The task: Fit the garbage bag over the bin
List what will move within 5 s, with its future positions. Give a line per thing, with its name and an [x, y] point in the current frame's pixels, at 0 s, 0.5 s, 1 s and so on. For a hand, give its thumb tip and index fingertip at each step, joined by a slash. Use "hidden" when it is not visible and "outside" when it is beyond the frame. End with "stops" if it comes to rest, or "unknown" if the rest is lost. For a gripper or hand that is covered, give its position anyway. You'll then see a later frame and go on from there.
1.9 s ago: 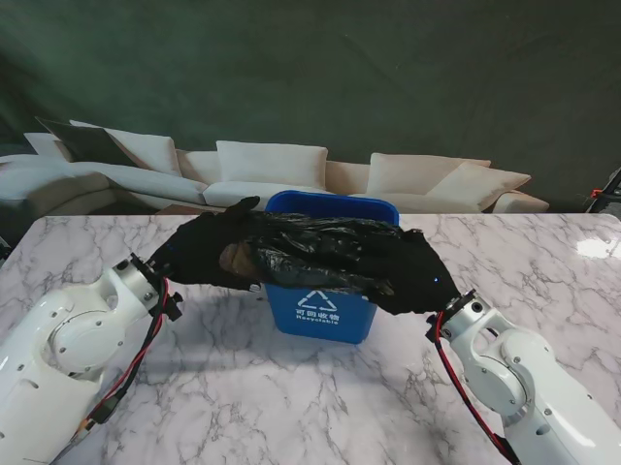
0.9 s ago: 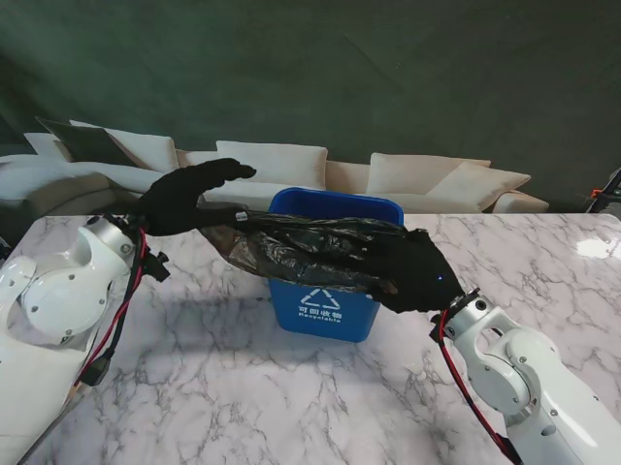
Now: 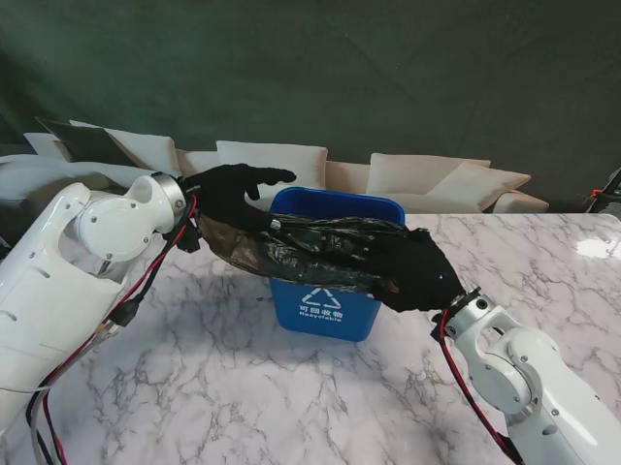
black garbage bag: [307, 253] [310, 252] [315, 246] [316, 242] [318, 245] [318, 242] [319, 239] [322, 241] [324, 244] [327, 246] [329, 247]
left robot hand: [278, 226]/[295, 177] [277, 219]/[292, 204] [284, 201]/[295, 189] [281, 192]/[290, 182] [281, 203]/[290, 194] [283, 203]/[287, 193] [284, 201]/[284, 191] [285, 202]/[286, 191] stops
right robot hand: [370, 295]/[354, 261] [370, 297]/[354, 262] [370, 302]/[357, 266] [370, 303]/[357, 267] [370, 304]/[357, 267] [367, 313]/[358, 262] [366, 322]/[360, 254] [370, 318]/[369, 246] [374, 315]/[378, 237] [377, 312]/[388, 229] [392, 299]/[410, 221]

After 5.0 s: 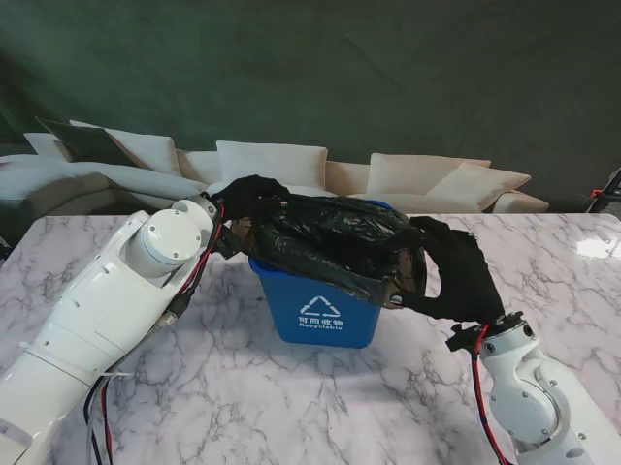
left robot hand: [286, 203]/[289, 194] [287, 204]/[290, 194] [288, 204]/[292, 194] [285, 190]/[288, 175] [280, 172]/[283, 151] [296, 216]/[312, 195] [289, 262]/[311, 223] [283, 266]/[304, 236] [288, 257]/[308, 233] [286, 255]/[305, 234] [272, 309]/[289, 269]
right robot hand: [392, 299]/[410, 221] [413, 262]/[419, 213] [399, 234]/[404, 193] [392, 232]/[398, 192] [388, 234]/[395, 197] [390, 236]/[397, 199] stops

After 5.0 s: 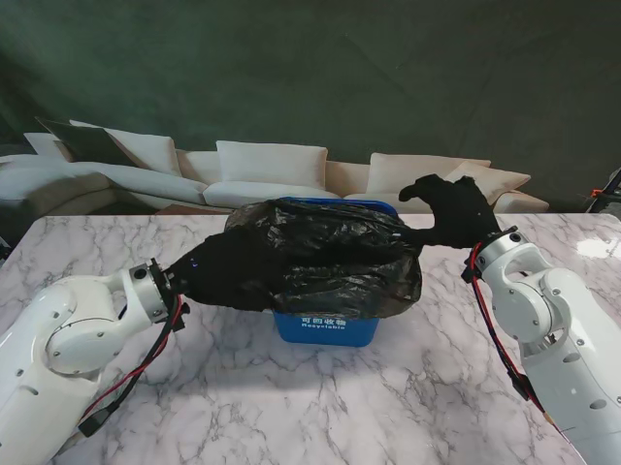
left robot hand: [272, 309]/[289, 269] [251, 325]/[291, 264] [261, 305]/[275, 227] [277, 297]/[297, 238] [284, 293]/[305, 246] [285, 291]/[303, 254] [285, 291]/[309, 256] [285, 291]/[309, 256] [285, 293]/[307, 259] [287, 297]/[305, 266] [289, 299]/[305, 269]
right robot hand: [394, 235]/[401, 199] [396, 235]/[402, 199] [397, 234]/[403, 198] [398, 234]/[403, 197] [401, 233]/[406, 189] [407, 233]/[410, 176] [408, 230]/[412, 175] [395, 238]/[400, 200] [390, 228]/[389, 211] [391, 203]/[386, 197] [401, 181]/[397, 174]

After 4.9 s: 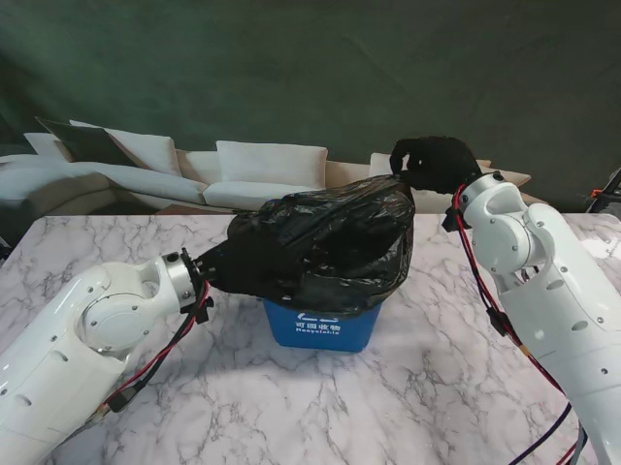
left robot hand: [289, 298]/[305, 268] [289, 299]/[305, 271] [288, 300]/[305, 273] [288, 300]/[304, 273] [287, 301]/[304, 274] [287, 302]/[304, 274] [290, 303]/[306, 276] [292, 303]/[308, 276] [293, 303]/[308, 274] [294, 306]/[310, 261] [287, 305]/[306, 230]
right robot hand: [401, 177]/[396, 171] [405, 200]/[401, 193] [397, 196]/[395, 186] [405, 188]/[411, 176] [432, 169]/[437, 147] [428, 217]/[426, 162] [395, 266]/[392, 209] [376, 300]/[372, 240] [374, 305]/[366, 253] [375, 303]/[366, 260] [375, 300]/[367, 260]

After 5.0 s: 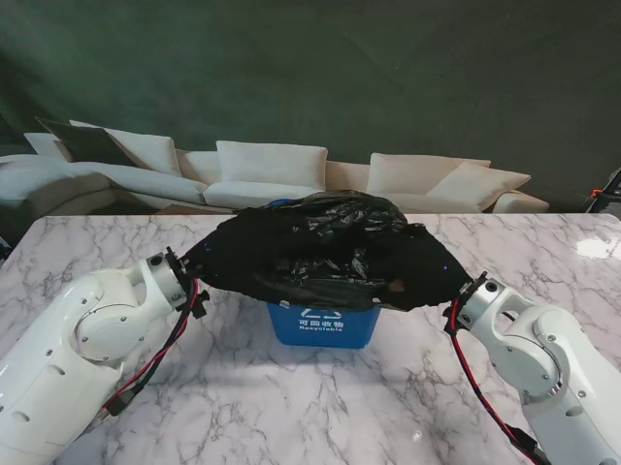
left robot hand: [287, 305]/[306, 230] [292, 234]/[309, 184] [295, 211]/[311, 182] [297, 198]/[310, 184] [287, 195]/[295, 184] [275, 212]/[285, 201] [264, 226]/[275, 214] [260, 238]/[270, 220] [252, 233]/[260, 205] [239, 240]/[245, 203] [247, 215]/[243, 195]

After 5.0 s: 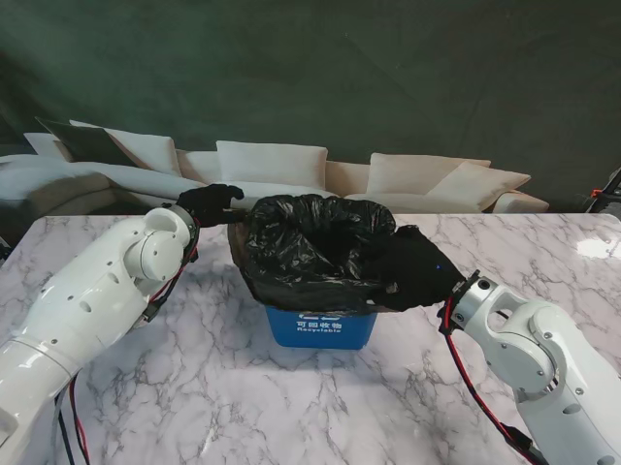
left robot hand: [247, 215]/[243, 195] [252, 201]/[242, 171] [242, 200]/[230, 182] [222, 226]/[213, 194] [210, 220]/[207, 192] [235, 256]/[234, 218] [245, 259]/[245, 216] [248, 255]/[250, 212] [248, 250]/[252, 212] [247, 246]/[252, 211] [255, 249]/[260, 214]
right robot hand: [368, 302]/[360, 262] [368, 301]/[360, 262] [369, 301]/[360, 260] [369, 300]/[360, 259] [366, 299]/[358, 257] [364, 297]/[356, 256] [359, 304]/[350, 253] [357, 292]/[349, 239] [395, 255]/[380, 211] [414, 279]/[407, 228] [398, 289]/[401, 236]

